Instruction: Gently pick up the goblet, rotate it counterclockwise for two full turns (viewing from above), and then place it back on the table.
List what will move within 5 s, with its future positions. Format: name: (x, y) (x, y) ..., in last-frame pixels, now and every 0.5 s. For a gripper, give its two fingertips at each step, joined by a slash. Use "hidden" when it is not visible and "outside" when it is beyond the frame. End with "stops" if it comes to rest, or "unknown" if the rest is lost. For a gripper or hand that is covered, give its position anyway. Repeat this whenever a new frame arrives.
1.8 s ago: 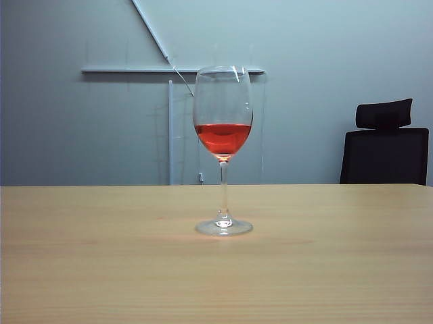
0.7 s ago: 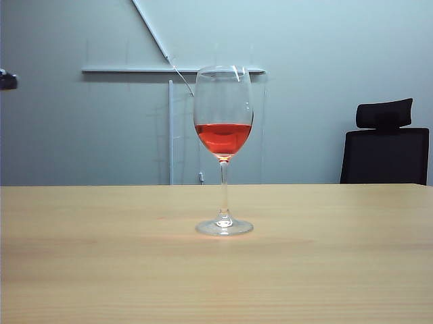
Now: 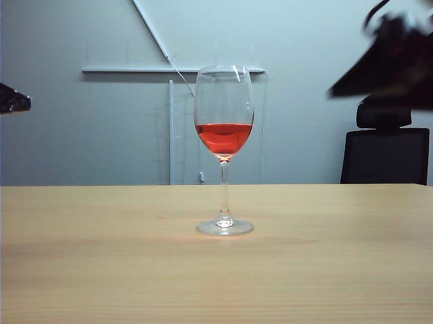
glass goblet with red liquid: (224, 145) (224, 145) (224, 145) (224, 145) (224, 145) (224, 145) (224, 145) (223, 145) (223, 143) (228, 131) (229, 118)
robot's left gripper: (29, 105)/(29, 105) (33, 132)/(33, 132) stops
robot's right gripper: (324, 99)/(356, 108) (240, 155)/(269, 158) (214, 170)/(241, 172) (203, 173)/(229, 174) (199, 167)/(224, 170) (200, 159)/(219, 162) (203, 161)/(217, 163) (207, 166)/(214, 167) (208, 168)/(212, 168) (211, 148)/(213, 149) (220, 139)/(222, 141)

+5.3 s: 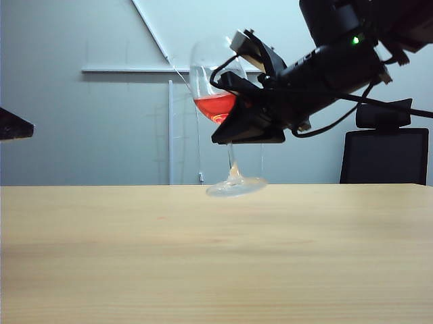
glass goblet with red liquid: (222, 113) (199, 57) (252, 69) (220, 65) (206, 48) (209, 19) (228, 47) (229, 94) (221, 114) (216, 127) (211, 144)
robot's left gripper: (33, 132)/(33, 132) (32, 123)/(32, 123) (32, 123)/(32, 123) (32, 123)/(32, 123) (32, 123)/(32, 123) (32, 123)/(32, 123) (32, 123)/(32, 123) (32, 123)/(32, 123) (30, 118)/(30, 118) stops
robot's right gripper: (213, 138)/(216, 139) (186, 79)/(189, 81) (237, 94)/(240, 97) (213, 99)/(216, 100) (167, 75)/(170, 76) (176, 26)/(179, 29) (214, 79)/(217, 81) (218, 127)/(221, 128) (208, 151)/(211, 151) (205, 158)/(208, 158) (202, 171)/(205, 171)

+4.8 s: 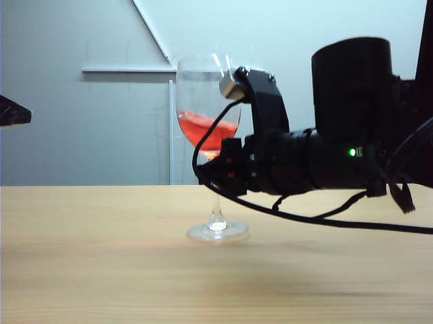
robot's left gripper: (30, 118)/(30, 118) (30, 118)/(30, 118) (30, 115)/(30, 115) (8, 120)/(8, 120) outside stops
robot's right gripper: (202, 170)/(205, 169) (201, 171)/(205, 171) (197, 173)/(216, 172) (230, 174)/(255, 172) (302, 111)/(307, 111) (345, 80)/(346, 80) (348, 92)/(348, 92) (381, 96)/(381, 96) outside outside outside

